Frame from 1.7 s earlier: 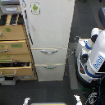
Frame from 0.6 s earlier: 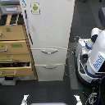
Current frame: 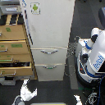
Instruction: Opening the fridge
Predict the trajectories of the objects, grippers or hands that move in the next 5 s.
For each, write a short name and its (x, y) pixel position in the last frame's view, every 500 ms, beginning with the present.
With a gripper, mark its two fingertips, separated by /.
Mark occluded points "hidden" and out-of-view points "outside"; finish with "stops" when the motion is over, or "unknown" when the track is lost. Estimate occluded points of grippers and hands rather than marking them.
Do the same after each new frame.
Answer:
robot's right gripper: (29, 83)/(35, 90) (31, 71)/(37, 78) (30, 61)/(37, 67) (26, 54)/(33, 58) (15, 44)/(23, 46) (12, 38)/(21, 39) (16, 35)/(25, 36) (19, 33)/(27, 33) (22, 32)/(30, 32) (24, 31)/(31, 32) (23, 32)/(31, 32)

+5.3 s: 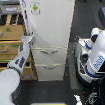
white fridge door: (48, 22) (48, 22) (48, 22) (48, 23) (49, 27) (49, 30) (52, 32) (66, 34) (80, 35) (90, 34) (90, 35)
robot's right gripper: (24, 32)/(30, 31) (27, 32)/(30, 32) (28, 32)/(30, 32) (29, 35)/(30, 35) (32, 49)/(34, 49) (44, 61)/(45, 62) (49, 68)/(55, 69) (39, 67)/(44, 78) (16, 67)/(21, 82) (10, 61)/(17, 71) (11, 64)/(18, 69)

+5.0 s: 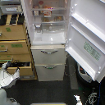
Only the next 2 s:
robot's right gripper: (11, 64)/(18, 69) (41, 52)/(47, 59) (68, 50)/(73, 59) (66, 52)/(72, 62) (41, 56)/(49, 64)

